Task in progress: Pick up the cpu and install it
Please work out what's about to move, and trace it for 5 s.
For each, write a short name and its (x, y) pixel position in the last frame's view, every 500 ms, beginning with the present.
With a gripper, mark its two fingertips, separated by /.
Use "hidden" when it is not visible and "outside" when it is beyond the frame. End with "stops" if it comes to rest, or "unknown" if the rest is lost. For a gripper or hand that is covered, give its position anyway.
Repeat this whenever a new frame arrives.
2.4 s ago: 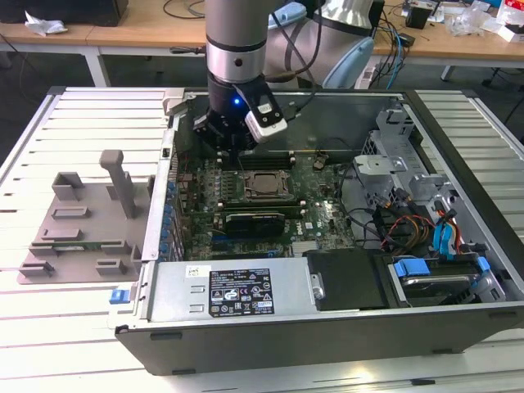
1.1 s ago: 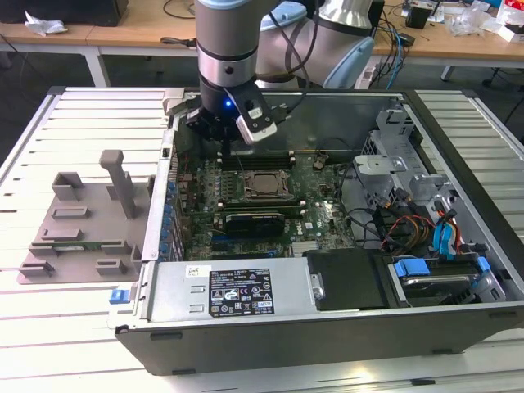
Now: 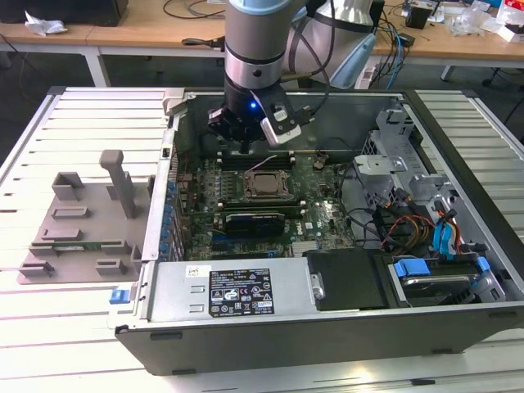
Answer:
gripper: (244, 152)/(244, 152) (248, 152)/(248, 152) (250, 155)/(249, 155) (250, 157)/(249, 157) (250, 159)/(249, 159) (252, 160)/(251, 160) (254, 160)/(254, 160) (260, 161)/(259, 161) (261, 160)/(260, 160) (261, 161)/(261, 161) (264, 164)/(264, 164)

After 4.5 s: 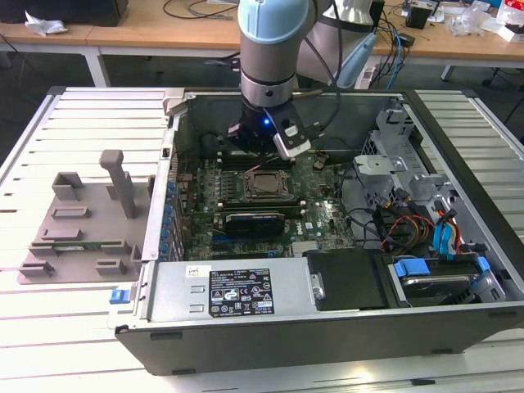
gripper: (261, 161)/(261, 161) (264, 164)/(264, 164) (267, 165)/(266, 165) (268, 165)/(267, 165) (268, 163)/(267, 163) (268, 163)/(267, 163) (268, 166)/(268, 166) (269, 170)/(269, 170) (270, 172)/(269, 172) (270, 169)/(270, 169) (270, 165)/(270, 165)

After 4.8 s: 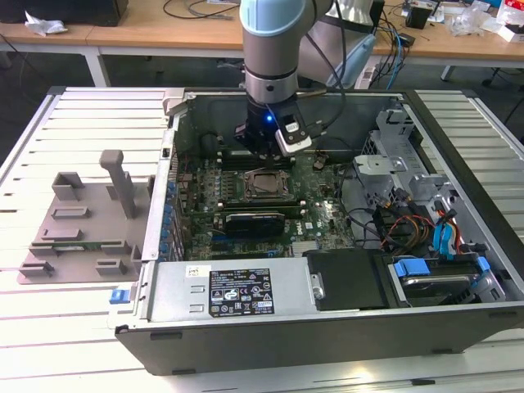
gripper: (270, 166)/(270, 166) (270, 165)/(269, 165) (266, 164)/(266, 164) (266, 167)/(266, 167) (266, 170)/(266, 170) (266, 169)/(266, 169) (267, 164)/(267, 164) (268, 172)/(268, 172) (269, 180)/(269, 180) stops

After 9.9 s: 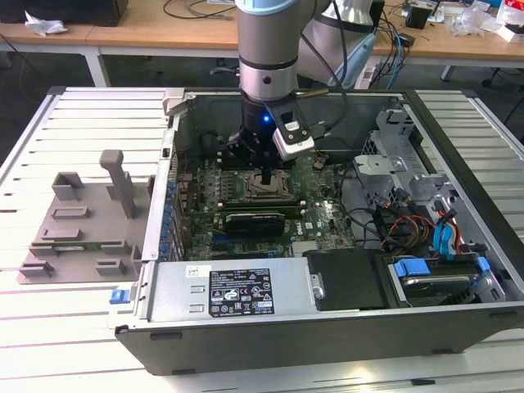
gripper: (267, 182)/(266, 182) (267, 185)/(267, 185) (267, 190)/(267, 190) (267, 191)/(267, 191) (266, 192)/(266, 192) (266, 193)/(266, 193) (266, 194)/(266, 194) (265, 196)/(265, 196) (264, 197)/(263, 197) (258, 197)/(257, 197) (254, 197)/(254, 197)

